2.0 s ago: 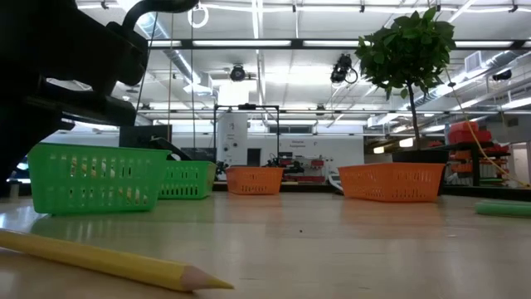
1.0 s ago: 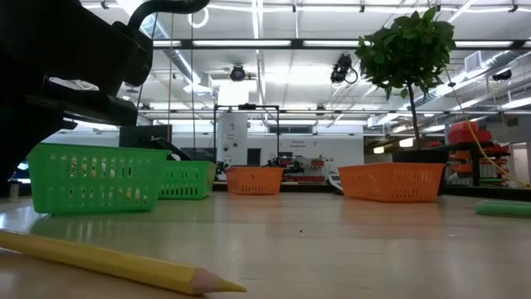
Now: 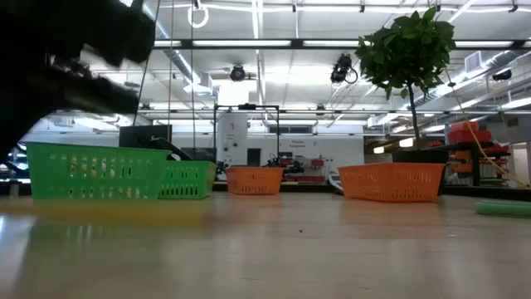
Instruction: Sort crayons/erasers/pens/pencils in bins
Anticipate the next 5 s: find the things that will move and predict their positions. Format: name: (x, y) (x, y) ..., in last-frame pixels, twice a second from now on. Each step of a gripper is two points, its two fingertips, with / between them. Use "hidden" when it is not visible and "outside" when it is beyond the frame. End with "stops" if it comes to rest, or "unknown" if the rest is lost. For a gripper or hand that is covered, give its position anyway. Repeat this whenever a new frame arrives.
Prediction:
yellow pencil: (108, 212) (73, 41) (77, 76) (114, 109) (124, 112) (147, 115) (137, 116) (110, 135) (117, 142) (112, 171) (109, 178)
robot's left gripper: outside outside (44, 79)/(34, 77) (78, 100)/(72, 98) (90, 103)/(84, 102) (106, 109)/(100, 108) (98, 106)/(92, 105) (72, 120)/(65, 118) (76, 128)/(68, 126) (79, 129)/(65, 126) (72, 124)/(49, 119)

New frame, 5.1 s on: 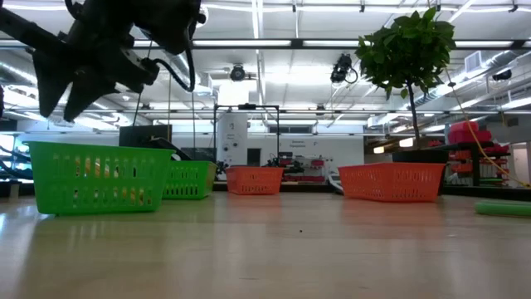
robot's left gripper: (65, 120)/(43, 115) (45, 68)/(44, 61) outside outside outside outside outside outside outside outside outside

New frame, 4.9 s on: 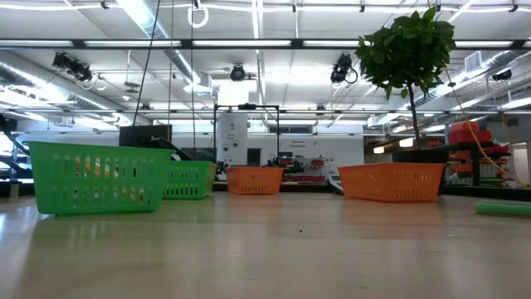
black eraser: hidden hidden hidden hidden hidden hidden hidden (239, 76) (245, 106) (252, 134) (248, 147)
robot's left gripper: outside outside outside outside outside outside outside (231, 77)/(231, 77) (240, 100)/(240, 99) (250, 129)/(250, 129) (244, 144)/(251, 140)
robot's right gripper: outside outside outside outside outside outside outside outside (337, 4)/(346, 11) (327, 37)/(336, 41) (328, 37)/(337, 42)

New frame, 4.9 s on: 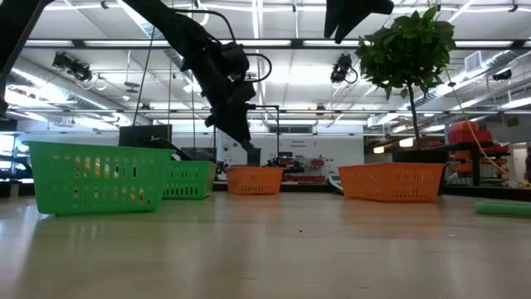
robot's left gripper: (245, 143)/(250, 141) (242, 134)/(251, 129) (260, 90)/(262, 87) (230, 67)/(230, 66) (192, 61)/(192, 60) (165, 66)/(165, 66) (147, 88)/(147, 87) (145, 87)/(145, 86) (148, 106)/(148, 102) (150, 101)/(149, 99) (150, 100)/(149, 98)
robot's right gripper: (328, 38)/(337, 43) (328, 36)/(337, 41) (342, 34)/(348, 39) (345, 58)/(348, 63) (361, 76)/(363, 81) (390, 76)/(391, 81) (400, 87)/(401, 92) (409, 102)/(409, 106) (413, 99)/(413, 103) (422, 132)/(422, 135) (422, 136)/(422, 138)

